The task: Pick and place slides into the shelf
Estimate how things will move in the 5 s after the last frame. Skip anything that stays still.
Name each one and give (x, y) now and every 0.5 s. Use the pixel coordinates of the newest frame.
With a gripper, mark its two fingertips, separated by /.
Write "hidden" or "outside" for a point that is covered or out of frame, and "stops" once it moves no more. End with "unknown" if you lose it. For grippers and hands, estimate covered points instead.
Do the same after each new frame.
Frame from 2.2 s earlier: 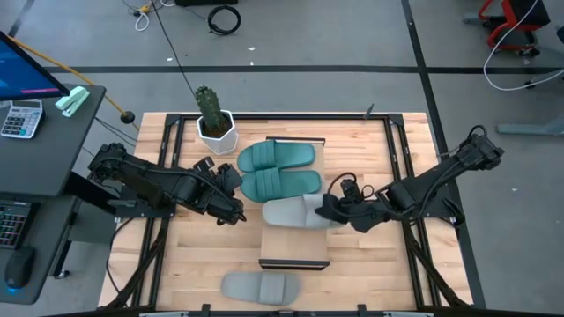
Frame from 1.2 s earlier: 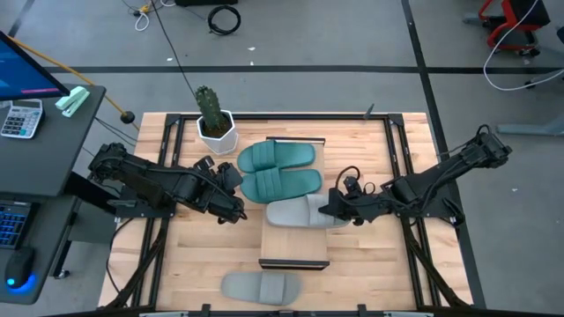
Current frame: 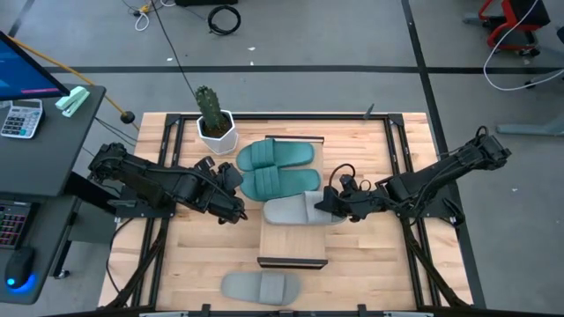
robot's left gripper: (232, 183)/(233, 184) (233, 183)/(234, 184) (233, 183)/(234, 184) (233, 183)/(233, 184) (233, 183)/(234, 184) (233, 183)/(234, 184) (233, 183)/(234, 184) (229, 200)/(230, 202) (234, 232)/(235, 234) (226, 259)/(227, 264) (222, 281)/(224, 287)
robot's right gripper: (314, 206)/(318, 208) (315, 204)/(320, 207) (315, 206)/(320, 209) (322, 206)/(328, 208) (322, 203)/(329, 205) (324, 204)/(330, 205) (334, 198)/(340, 200) (366, 211)/(371, 211) (380, 233)/(386, 230) (387, 254)/(391, 248) (389, 263)/(393, 257)

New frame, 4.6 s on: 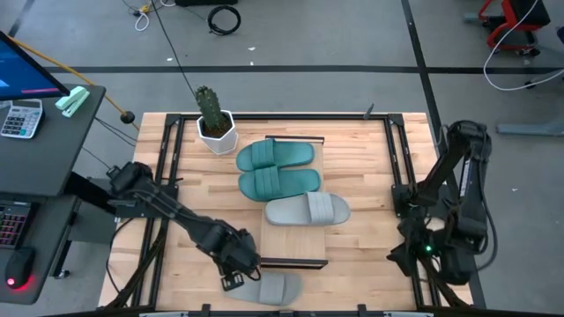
gray slide sandal: (261, 288) (261, 288) (262, 288) (262, 288) (265, 289) (268, 289) (272, 292) (266, 292) (260, 291) stops
robot's left gripper: (227, 262)/(228, 268) (218, 283)/(220, 287) (214, 288)/(217, 290) (220, 284)/(225, 286) (225, 280)/(230, 282) (229, 279)/(231, 280) (232, 288)/(232, 288) (227, 294)/(227, 294) (228, 277)/(228, 277) (220, 271)/(226, 275) (217, 287)/(229, 292)
robot's right gripper: (388, 257)/(392, 252) (387, 261)/(391, 256) (380, 257)/(384, 252) (379, 258)/(383, 254) (379, 260)/(383, 255) (377, 258)/(381, 253) stops

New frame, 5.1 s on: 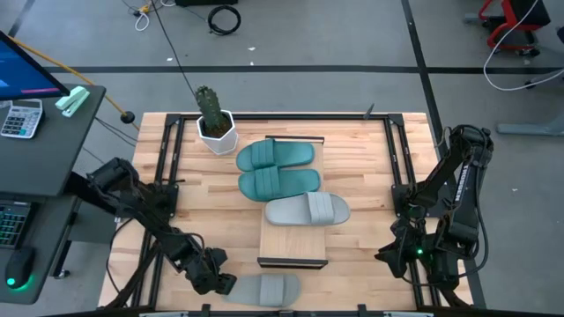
gray slide sandal: (260, 291) (262, 292) (265, 294) (267, 295) (282, 303) (296, 294) (308, 260) (315, 241) stops
robot's left gripper: (216, 290)/(227, 294) (221, 290)/(227, 291) (223, 292)/(224, 293) (226, 296)/(226, 297) outside (258, 292)/(258, 293) (281, 254)/(281, 254) (266, 233)/(267, 233) (269, 238)/(270, 239) stops

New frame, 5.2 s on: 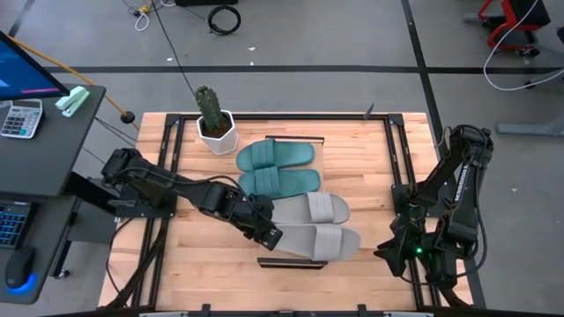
robot's left gripper: (271, 239)/(271, 240) (268, 243)/(269, 243) (270, 243)/(273, 245) (269, 251)/(276, 255) (268, 246)/(275, 250) (270, 240)/(273, 242) (271, 237)/(274, 239) (271, 234)/(274, 236) (271, 221)/(273, 223) (265, 211)/(266, 211) (266, 208)/(266, 208)
robot's right gripper: (374, 253)/(378, 247) (374, 253)/(378, 247) (374, 253)/(378, 247) (374, 253)/(378, 247) (374, 253)/(378, 248) (373, 251)/(377, 245) (363, 243)/(367, 237) (356, 243)/(361, 238) (366, 246)/(370, 241) (382, 224)/(384, 222) (380, 206)/(380, 206)

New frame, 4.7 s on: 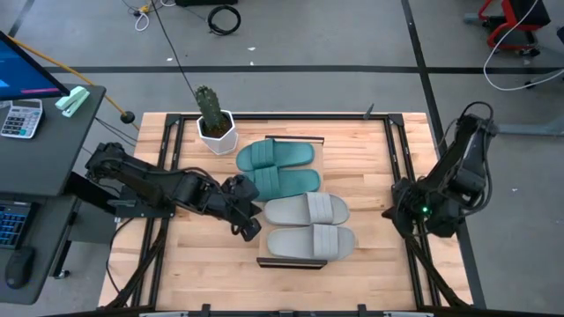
robot's left gripper: (261, 210)/(261, 211) (281, 201)/(281, 201) (301, 180)/(301, 180) (262, 177)/(262, 177) (242, 181)/(242, 181) (222, 175)/(222, 175) (210, 171)/(210, 171) (216, 182)/(216, 182) (219, 188)/(219, 188) (219, 183)/(219, 184) (219, 182)/(219, 182)
robot's right gripper: (382, 216)/(383, 215) (377, 201)/(377, 201) (362, 199)/(362, 199) (353, 200)/(353, 200) (335, 194)/(335, 194) (332, 192)/(332, 192) (332, 193)/(332, 193) (332, 193)/(332, 193) (331, 189)/(331, 189) (338, 186)/(338, 186) (344, 180)/(344, 180)

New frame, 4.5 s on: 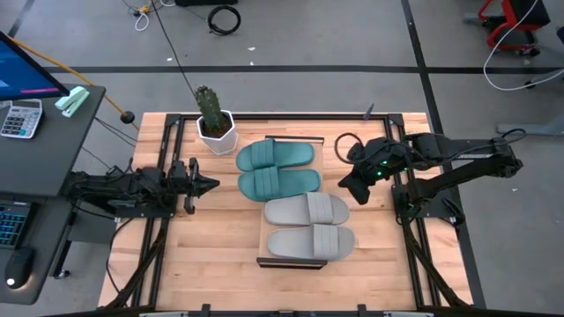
robot's right gripper: (338, 186)/(338, 186) (344, 180)/(344, 180) (358, 174)/(358, 174) (362, 173)/(362, 173) (356, 179)/(356, 179) (351, 187)/(351, 186) stops

